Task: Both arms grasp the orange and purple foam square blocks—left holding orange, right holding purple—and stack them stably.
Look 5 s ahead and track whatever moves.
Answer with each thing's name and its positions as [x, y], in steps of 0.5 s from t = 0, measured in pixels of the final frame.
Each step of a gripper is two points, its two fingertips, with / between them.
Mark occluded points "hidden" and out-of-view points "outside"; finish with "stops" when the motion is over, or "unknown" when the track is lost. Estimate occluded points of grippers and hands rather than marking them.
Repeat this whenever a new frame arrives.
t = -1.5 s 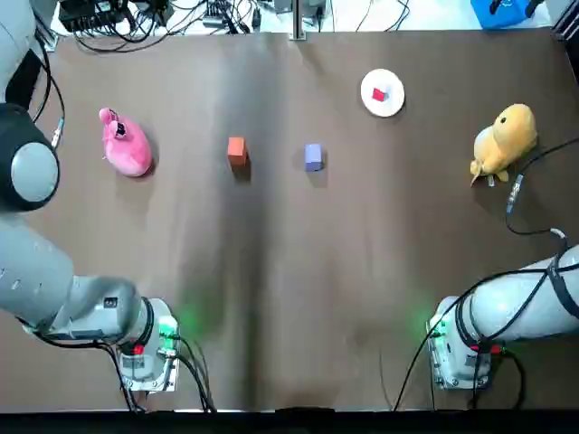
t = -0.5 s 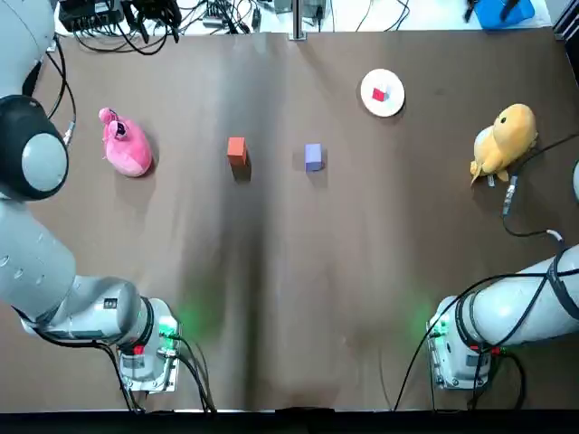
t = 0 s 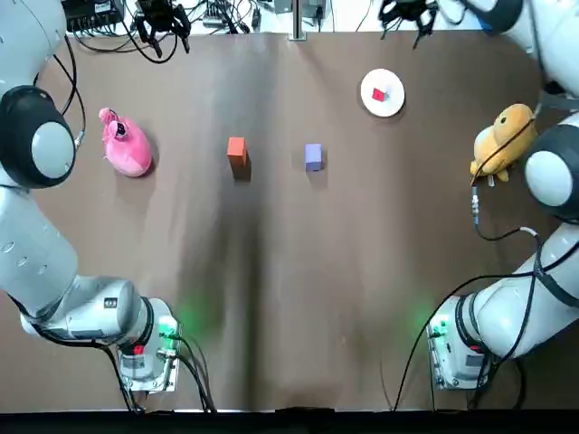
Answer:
left gripper: [160, 57]/[188, 52] [170, 63]/[187, 57] [180, 70]/[186, 63] [193, 88]/[204, 77] [208, 111]/[220, 94] [223, 139]/[231, 113] [230, 156]/[237, 127] [232, 165]/[238, 135] stops
right gripper: [382, 38]/[414, 48] [364, 49]/[390, 65] [346, 59]/[365, 83] [335, 77]/[347, 103] [326, 98]/[333, 125] [318, 122]/[322, 148] [314, 137]/[316, 163] [313, 145]/[314, 170] [313, 147]/[314, 171] stops

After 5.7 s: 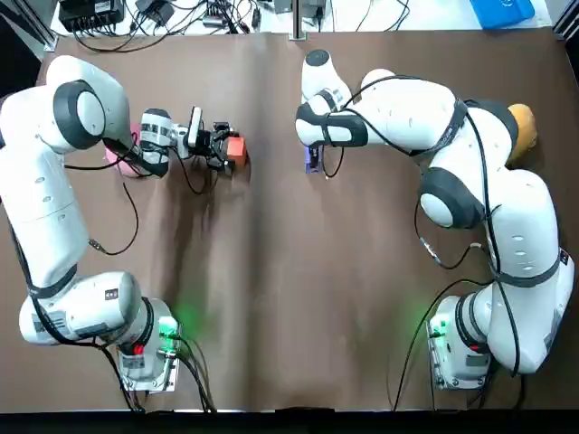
orange foam block: [237, 151] [237, 151] [237, 151] [237, 151] [243, 151] [261, 147] [281, 143] [287, 145] [293, 151] stops
purple foam block: [313, 157] [313, 157] [313, 157] [313, 157] [314, 148] [312, 139] [311, 131] [308, 125] [304, 126] [298, 132] [296, 137]
left gripper: [233, 164]/[239, 135] [235, 165]/[239, 137] [236, 167]/[240, 140] [240, 163]/[242, 147] [244, 163]/[248, 147] [264, 158]/[266, 143] [285, 153]/[286, 137] [290, 156]/[292, 141] [296, 162]/[298, 146] stops
right gripper: [313, 152]/[313, 167] [313, 152]/[313, 167] [313, 152]/[313, 167] [313, 152]/[313, 167] [315, 142]/[315, 158] [313, 134]/[313, 149] [311, 126]/[311, 141] [309, 119]/[308, 135] [305, 120]/[304, 136] [299, 127]/[299, 142] [297, 132]/[297, 147]

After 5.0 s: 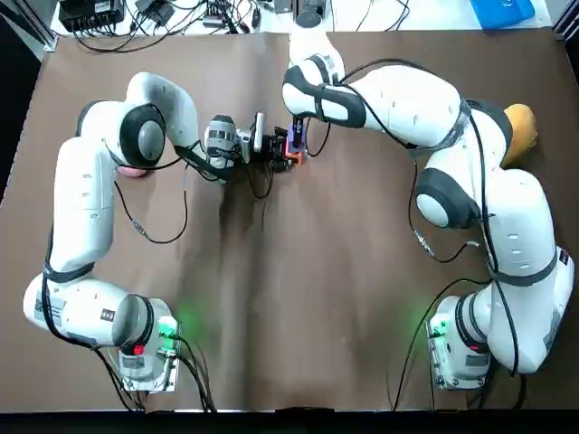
left gripper: [296, 162]/[298, 146] [296, 162]/[298, 146] [296, 162]/[298, 146] [296, 162]/[298, 146] [296, 162]/[298, 146] [296, 162]/[298, 146] [296, 162]/[298, 146] [295, 163]/[297, 143] [293, 164]/[294, 138] [291, 163]/[292, 134] [286, 162]/[287, 133]

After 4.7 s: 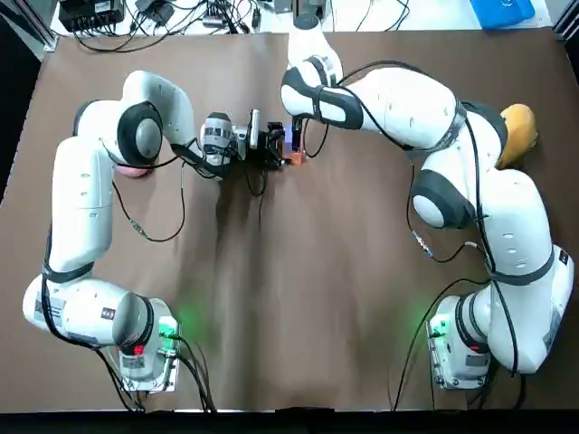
left gripper: [290, 162]/[290, 133] [283, 162]/[284, 133] [270, 152]/[273, 123] [259, 137]/[261, 112] [249, 124]/[252, 107] [242, 118]/[244, 109] [232, 115]/[234, 110] [221, 106]/[228, 100] [198, 85]/[212, 81] [178, 73]/[201, 60] [158, 51]/[185, 44]
right gripper: [296, 125]/[296, 152] [295, 122]/[294, 149] [301, 110]/[300, 137] [327, 66]/[334, 92] [382, 34]/[406, 54] [440, 9]/[474, 21] [480, 1]/[519, 5] [491, 13]/[528, 16] [501, 12]/[538, 18] stops

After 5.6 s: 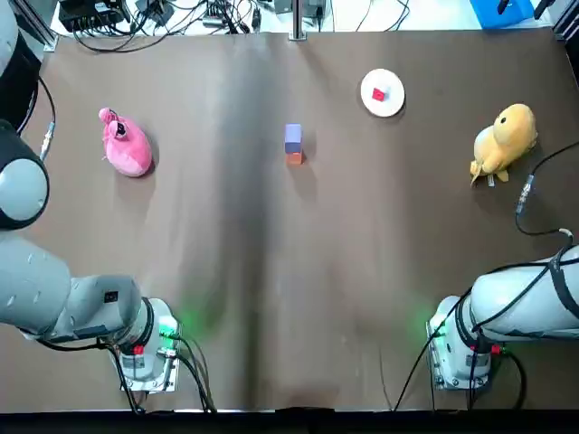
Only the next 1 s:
left gripper: [134, 25]/[166, 24] [125, 25]/[160, 25] [116, 26]/[150, 26]

